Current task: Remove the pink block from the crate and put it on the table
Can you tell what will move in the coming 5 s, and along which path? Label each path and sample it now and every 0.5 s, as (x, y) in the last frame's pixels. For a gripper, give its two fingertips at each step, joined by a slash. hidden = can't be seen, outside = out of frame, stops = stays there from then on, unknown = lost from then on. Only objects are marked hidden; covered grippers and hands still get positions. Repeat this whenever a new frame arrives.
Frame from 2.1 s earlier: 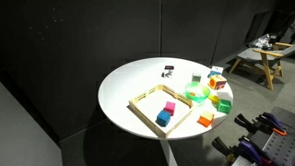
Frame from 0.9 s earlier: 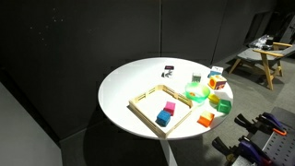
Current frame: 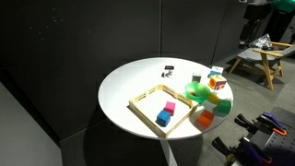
gripper: (248, 43)/(242, 49) (232, 41)/(228, 47) (220, 43)/(218, 50) (214, 45)/(210, 53) (213, 49)/(206, 56) (213, 51)/(205, 56) (213, 51)/(205, 56) (211, 52)/(203, 58) (205, 56)/(199, 62) (197, 63)/(194, 70) (191, 69)/(187, 77)

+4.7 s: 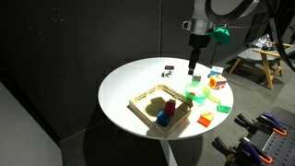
gripper: (194, 66)/(191, 74) (188, 71)/(185, 80) (185, 77)/(182, 86) (186, 82)/(182, 92) (186, 83)/(182, 93) (186, 85)/(182, 95) (182, 87)/(178, 96) (179, 89)/(175, 99) (177, 93)/(174, 103) (176, 95)/(173, 105) (176, 95)/(173, 106)

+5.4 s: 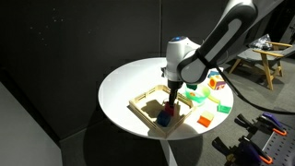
pink block: (170, 108) (170, 108) (170, 108) (170, 107) (170, 106) (171, 103) (174, 98) (177, 90) (181, 83) (187, 77) (191, 75)
gripper: (175, 96)/(172, 106) (175, 97)/(172, 107) (176, 98)/(173, 108) (176, 101)/(174, 108) (175, 101)/(173, 107) (177, 98)/(175, 104) (180, 92)/(178, 98) (184, 84)/(181, 90) (188, 77)/(185, 83) (194, 73)/(191, 78) (199, 71)/(195, 75)

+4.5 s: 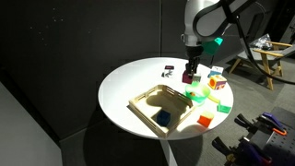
pink block: (187, 77) (191, 75) (190, 75) (189, 75) (188, 75) (188, 74) (185, 79) (177, 81) (174, 80) stops
gripper: (195, 73)/(191, 78) (199, 71)/(195, 75) (200, 71)/(196, 76) (197, 71)/(192, 75) (194, 71)/(190, 74) (195, 70)/(190, 74) (196, 70)/(190, 74) (197, 68)/(188, 74) (195, 71)/(187, 77) (197, 71)/(190, 78) (202, 71)/(195, 78)

